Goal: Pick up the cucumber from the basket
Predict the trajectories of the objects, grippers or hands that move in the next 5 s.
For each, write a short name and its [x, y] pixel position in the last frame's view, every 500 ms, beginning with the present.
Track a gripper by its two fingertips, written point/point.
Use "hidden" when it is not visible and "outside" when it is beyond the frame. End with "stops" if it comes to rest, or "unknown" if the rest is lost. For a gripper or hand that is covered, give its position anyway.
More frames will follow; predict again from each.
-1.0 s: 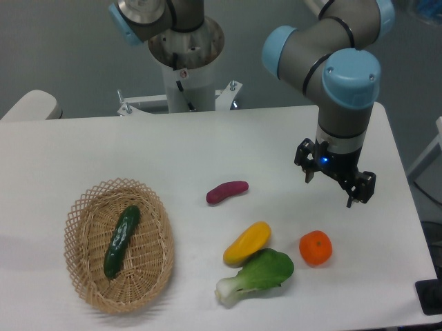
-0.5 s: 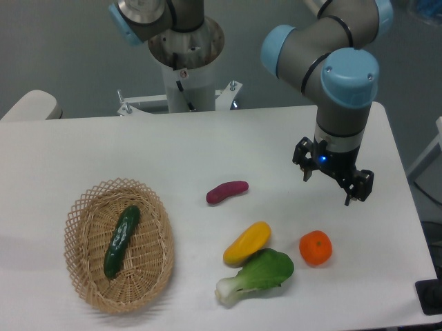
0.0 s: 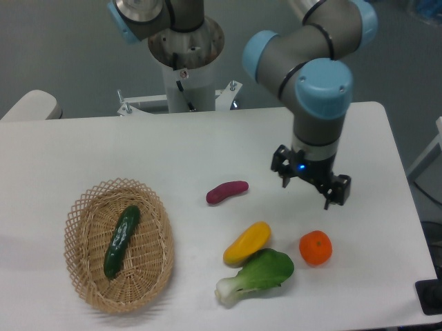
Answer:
green cucumber: [122, 241] [122, 241] [122, 241] [122, 241] [122, 241] [122, 241] [120, 242] [125, 246] [170, 244] [246, 220] [323, 197]
black two-finger gripper: [285, 186]/[327, 208] [218, 202]/[262, 216] [172, 211]/[215, 223] [126, 221]/[167, 230] [103, 227]/[138, 235] [109, 230]/[134, 236] [113, 233]/[130, 238] [119, 235]/[137, 241] [164, 231]/[182, 237] [241, 209]/[257, 217] [318, 187]/[333, 196]

